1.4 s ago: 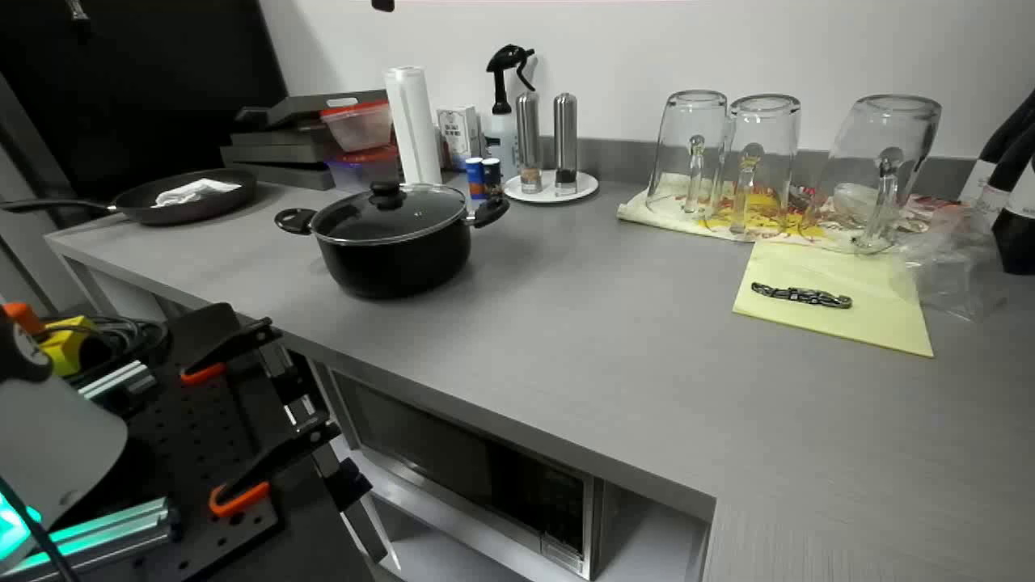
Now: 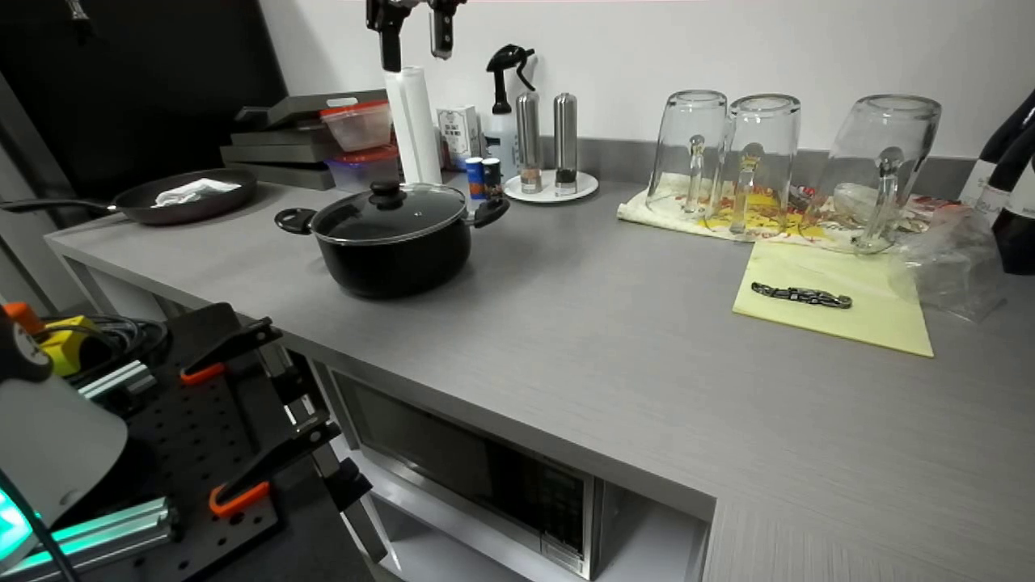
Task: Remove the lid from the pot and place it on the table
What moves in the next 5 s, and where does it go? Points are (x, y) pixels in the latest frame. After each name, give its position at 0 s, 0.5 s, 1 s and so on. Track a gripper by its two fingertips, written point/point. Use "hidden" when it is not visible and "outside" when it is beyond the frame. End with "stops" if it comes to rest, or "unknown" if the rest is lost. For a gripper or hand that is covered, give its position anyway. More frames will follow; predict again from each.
glass lid with black knob: (388, 212) (388, 212) (388, 212) (388, 212) (388, 212) (388, 212) (387, 213) (386, 213) (389, 201) (407, 184) (446, 182)
gripper: (443, 58)/(397, 73) (441, 107)/(386, 110) (422, 140)/(364, 137) (406, 166)/(348, 162) (406, 180)/(351, 177) (409, 187)/(354, 184) (405, 192)/(358, 189) (400, 192)/(371, 191) (402, 184)/(372, 182) (413, 155)/(383, 154) (457, 156)/(425, 153)

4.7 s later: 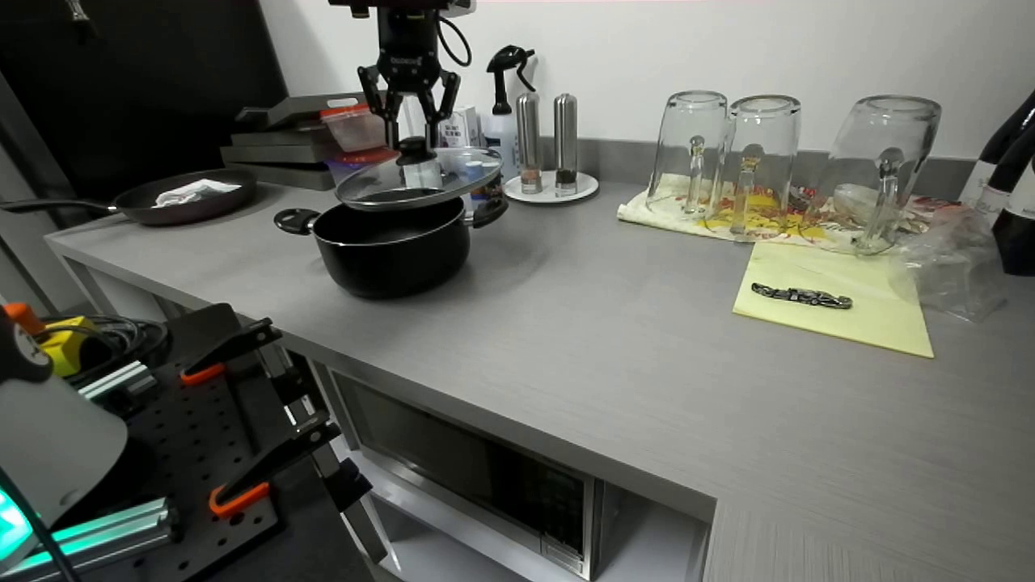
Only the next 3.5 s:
glass lid with black knob: (419, 178) (469, 188) (516, 215) (525, 255) (533, 294) (538, 312) stops
gripper: (430, 152)/(399, 151) (480, 162)/(448, 157) (526, 189)/(494, 180) (547, 245)/(518, 232) (541, 287)/(517, 271) (548, 298)/(524, 282) stops

